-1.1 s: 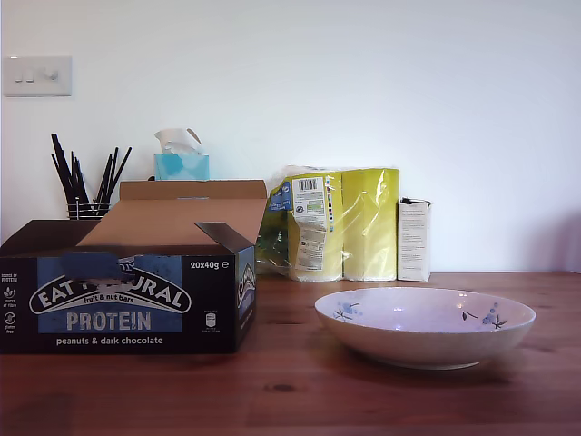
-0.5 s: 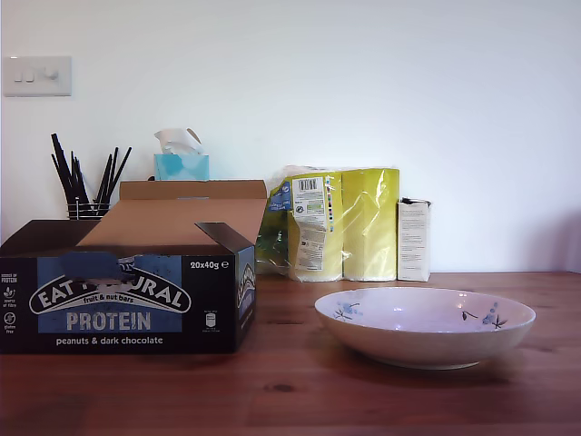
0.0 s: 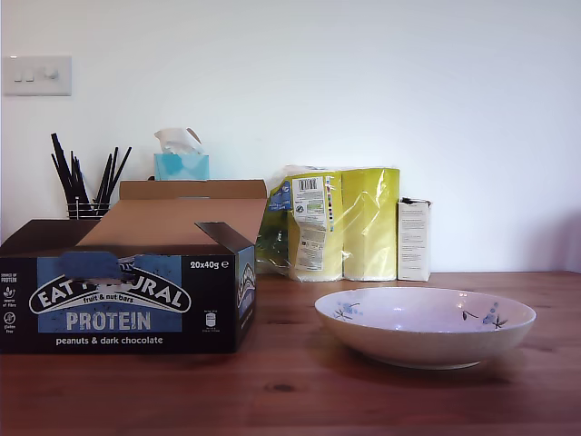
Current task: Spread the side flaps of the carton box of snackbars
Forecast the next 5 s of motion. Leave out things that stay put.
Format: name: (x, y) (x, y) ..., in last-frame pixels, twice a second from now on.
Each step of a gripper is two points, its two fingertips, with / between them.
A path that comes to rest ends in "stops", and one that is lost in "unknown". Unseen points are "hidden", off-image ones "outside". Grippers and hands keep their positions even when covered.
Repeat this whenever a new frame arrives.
robot's left gripper: outside outside (64, 125)/(65, 125) (110, 175)/(110, 175) (86, 226)/(87, 226) (65, 227)/(65, 228) (29, 223)/(29, 223) outside (3, 250)/(3, 250) (3, 272)/(3, 272) (49, 218)/(49, 218)
robot's right gripper: outside outside (504, 24)/(504, 25) (423, 77)/(423, 77) (402, 82)/(402, 83) stops

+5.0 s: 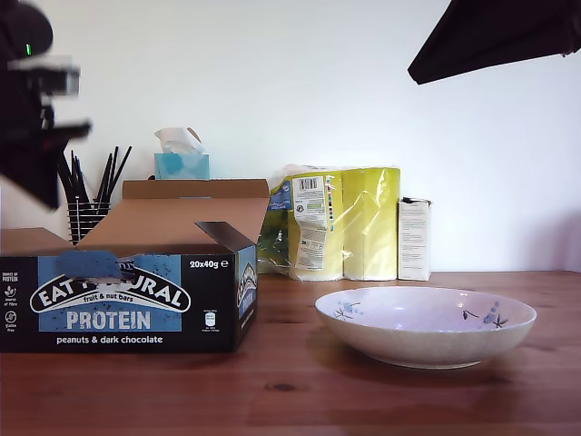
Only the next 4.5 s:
robot's left gripper: (49, 218)/(49, 218) (126, 177)/(126, 177) (168, 230)/(168, 230) (218, 238)/(218, 238) (284, 223)/(284, 223) (290, 268)/(290, 268) (291, 258)/(291, 258) (255, 147)/(255, 147) (116, 64)/(117, 64) (24, 10)/(25, 10)
robot's right gripper: (404, 84)/(404, 84) (423, 37)/(423, 37) outside outside outside outside outside outside (547, 40)/(547, 41) (553, 12)/(553, 12)

